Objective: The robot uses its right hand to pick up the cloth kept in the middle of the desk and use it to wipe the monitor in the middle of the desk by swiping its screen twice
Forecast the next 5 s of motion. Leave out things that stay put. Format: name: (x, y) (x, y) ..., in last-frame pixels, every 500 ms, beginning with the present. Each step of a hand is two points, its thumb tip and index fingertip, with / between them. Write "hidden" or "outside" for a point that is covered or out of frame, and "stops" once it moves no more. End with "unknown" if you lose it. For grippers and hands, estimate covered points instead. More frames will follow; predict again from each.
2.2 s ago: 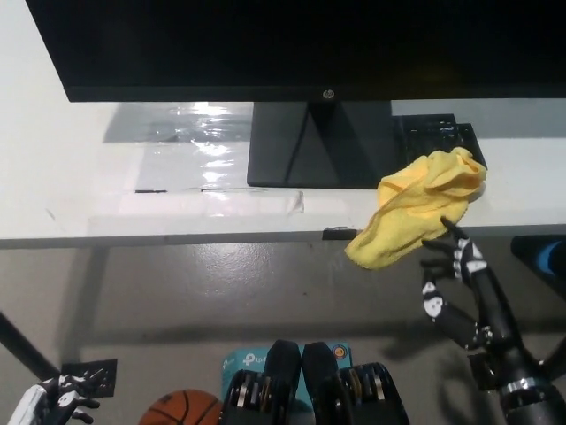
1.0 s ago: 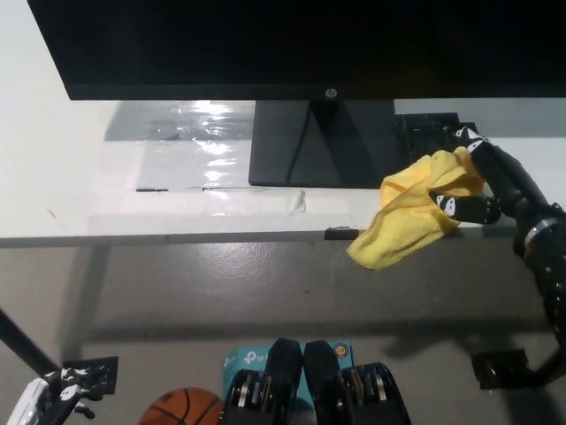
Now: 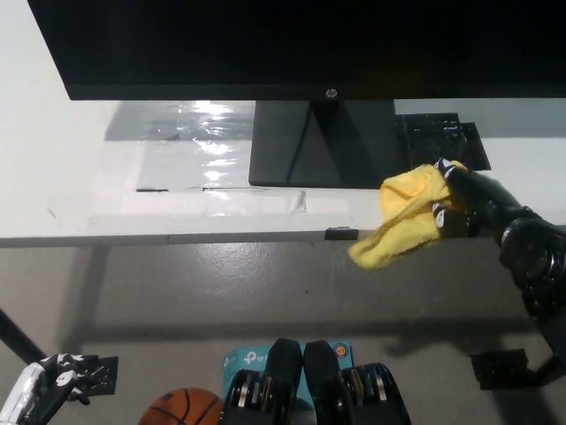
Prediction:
yellow cloth: (410, 212) (405, 221) (426, 200) (518, 108) (541, 56) (497, 48) (425, 43) (308, 35) (281, 27) (408, 32) (535, 53)
left hand: (89, 373)/(96, 359) (89, 373)/(98, 359) (91, 377)/(93, 363) (88, 383)/(97, 368) (85, 382)/(97, 372) (83, 386)/(94, 377) (82, 392)/(95, 381) (88, 393)/(103, 381) (90, 396)/(104, 386) (88, 401)/(100, 394) (87, 405)/(101, 396)
right hand: (434, 206)/(438, 164) (432, 189)/(436, 169) (461, 174)/(472, 164) outside (564, 26)/(564, 11) (529, 20)/(538, 6) (456, 10)/(478, 0) (340, 0)/(362, 0) (312, 0)/(335, 0) (443, 9)/(458, 4) (564, 22)/(564, 9)

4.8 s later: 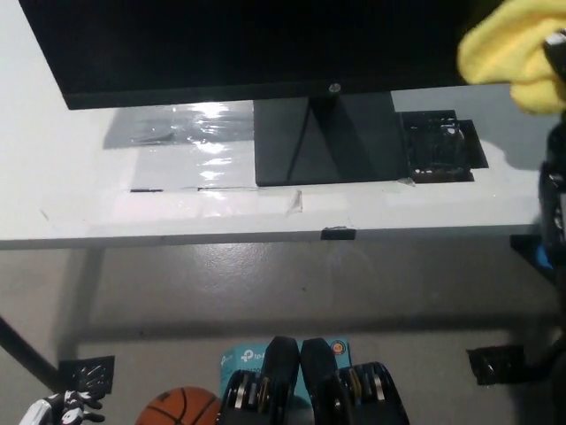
yellow cloth: (525, 50) (549, 57) (538, 53) (479, 39) (381, 27) (286, 22) (297, 49) (425, 131) (492, 157) (453, 157) (451, 165)
left hand: (87, 404)/(100, 396) (87, 406)/(102, 396) (88, 407)/(103, 397) (88, 408)/(101, 399) (88, 408)/(98, 401) (91, 407)/(101, 400) (91, 403)/(107, 393) (88, 395)/(104, 383) (84, 398)/(96, 390) (81, 397)/(93, 390) (81, 395)/(94, 383)
right hand: (564, 22)/(564, 9) outside (554, 19)/(564, 5) (504, 9)/(526, 2) (402, 0)/(425, 0) (307, 0)/(331, 0) (323, 18)/(349, 15) (454, 99)/(473, 81) (516, 126)/(539, 110) (466, 128)/(498, 84) (467, 135)/(505, 81)

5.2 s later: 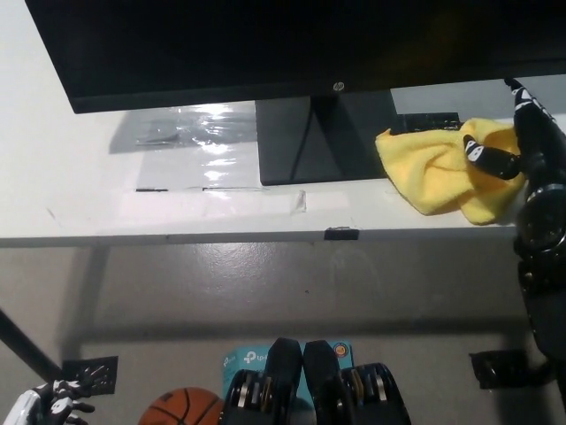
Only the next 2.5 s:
yellow cloth: (451, 168) (489, 179) (473, 265) (448, 354) (444, 370) (422, 358)
left hand: (81, 394)/(95, 380) (80, 394)/(93, 380) (79, 394)/(92, 379) (79, 392)/(91, 379) (82, 387)/(93, 379) (85, 382)/(96, 374)
right hand: (467, 138)/(508, 81) (499, 128)/(555, 72) (482, 205)/(524, 155) (449, 293)/(473, 247) (420, 318)/(436, 273) (413, 316)/(426, 268)

